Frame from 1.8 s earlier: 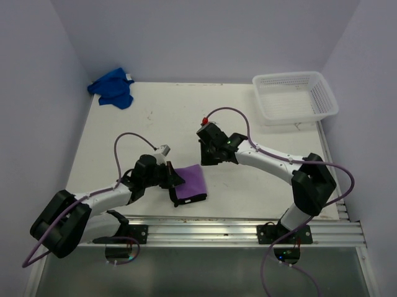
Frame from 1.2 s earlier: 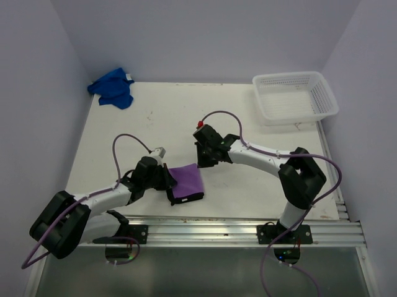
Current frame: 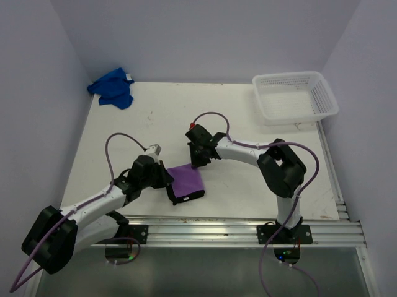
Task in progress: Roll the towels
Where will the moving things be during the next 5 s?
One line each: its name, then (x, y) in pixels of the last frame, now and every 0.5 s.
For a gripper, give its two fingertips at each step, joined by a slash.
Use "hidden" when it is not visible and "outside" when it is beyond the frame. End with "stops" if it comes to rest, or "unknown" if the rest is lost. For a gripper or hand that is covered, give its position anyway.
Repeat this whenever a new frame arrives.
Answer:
robot's left gripper: (173, 179)/(173, 179) (173, 169)/(173, 169) (165, 177)/(165, 177) (165, 177)/(165, 177) (165, 176)/(165, 176) (165, 177)/(165, 177) (166, 172)/(166, 172) (170, 168)/(170, 168) (177, 188)/(177, 188) (176, 196)/(176, 196) (176, 195)/(176, 195)
robot's right gripper: (193, 166)/(194, 166) (192, 163)/(192, 163) (193, 166)/(193, 166) (192, 166)/(194, 166) (189, 171)/(191, 171) (195, 185)/(197, 184) (192, 181)/(194, 180) (195, 192)/(196, 192) (193, 191)/(195, 190) (195, 185)/(198, 184) (200, 191)/(208, 190)

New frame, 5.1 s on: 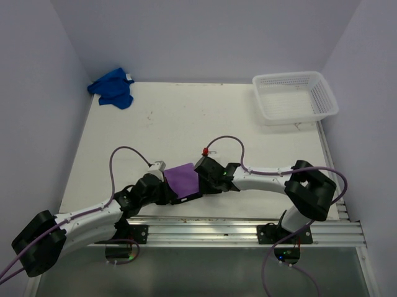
purple towel with black trim: (183, 183) (183, 183) (183, 183) (183, 183) (192, 180) stops
robot's left gripper: (176, 195)/(176, 195) (176, 195)/(176, 195) (176, 195)/(176, 195) (177, 194)/(177, 194) (183, 183)/(183, 183) (186, 174)/(189, 173) (196, 157)/(203, 156) (199, 160)/(205, 158) (202, 160)/(210, 158) (202, 158)/(210, 156) (199, 159)/(207, 159)
robot's right gripper: (200, 191)/(208, 190) (198, 188)/(206, 188) (194, 190)/(202, 190) (198, 190)/(199, 190) (209, 184)/(209, 184) (214, 180)/(214, 180) stops

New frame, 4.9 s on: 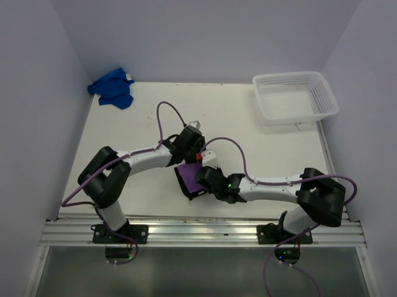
purple towel with black trim: (193, 179) (193, 179) (193, 178) (195, 177) (197, 178) (197, 179) (194, 181) (191, 182) (189, 184) (189, 186) (187, 186)
robot's left gripper: (199, 160)/(208, 159) (200, 161)/(208, 161) (202, 161)/(210, 161) (205, 161)/(209, 162) (208, 162)/(208, 162) (204, 163)/(204, 163) (202, 166)/(202, 166) (199, 168)/(199, 168) (194, 166)/(194, 166) (192, 168)/(192, 168) (191, 166)/(191, 166)
robot's right gripper: (211, 179)/(211, 179) (211, 180)/(212, 179) (211, 183)/(211, 183) (211, 183)/(211, 183) (213, 183)/(213, 183) (216, 182)/(216, 182) (212, 187)/(212, 187) (206, 196)/(208, 192) (208, 188)/(215, 184) (214, 183)/(219, 184) (203, 186)/(207, 188)

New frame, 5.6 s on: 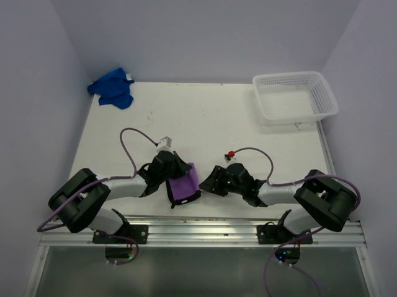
robot's left gripper: (190, 166)/(190, 166) (189, 167)/(189, 167) (189, 166)/(189, 166) (184, 167)/(191, 164) (188, 153)/(199, 151) (185, 159)/(197, 158) (186, 162)/(198, 161) (188, 165)/(199, 163) (187, 167)/(198, 166) (187, 167)/(197, 166) (190, 165)/(192, 165)
robot's right gripper: (198, 186)/(204, 189) (201, 182)/(208, 184) (191, 183)/(197, 183) (195, 183)/(195, 183) (193, 182)/(193, 182) (195, 182)/(195, 182) (199, 183)/(199, 183) (197, 182)/(197, 182) stops

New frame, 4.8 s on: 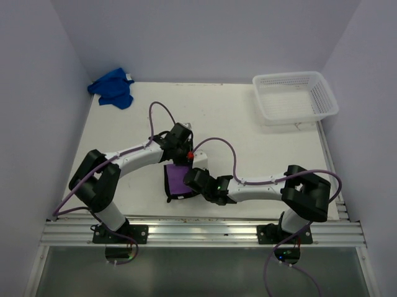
robot's left gripper: (189, 164)/(195, 164) (190, 166)/(190, 166) (190, 166)/(190, 166) (193, 167)/(193, 167) (192, 167)/(192, 167) (189, 169)/(189, 169) (188, 169)/(188, 169) (187, 166)/(187, 166) stops
robot's right gripper: (193, 181)/(193, 181) (195, 181)/(195, 181) (196, 183)/(196, 183) (199, 184)/(199, 184) (198, 186)/(198, 186) (197, 188)/(197, 188) (197, 191)/(198, 188) (203, 194)/(209, 189) (212, 195)/(223, 193) (200, 192)/(211, 191) (198, 190)/(208, 190)

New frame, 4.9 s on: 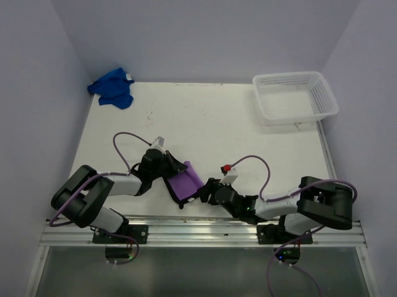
robot's left gripper: (186, 166)/(186, 166) (186, 167)/(186, 167) (186, 167)/(186, 167) (186, 167)/(186, 167) (186, 167)/(186, 167) (185, 169)/(185, 169) (184, 170)/(184, 170) (182, 168)/(182, 168) (180, 150)/(180, 150) (193, 160)/(193, 160) (194, 176)/(194, 176)
robot's right gripper: (198, 190)/(208, 189) (196, 189)/(202, 189) (194, 188)/(201, 188) (196, 187)/(197, 187) (192, 188)/(193, 188) (195, 191)/(196, 191) (193, 194)/(194, 194) stops

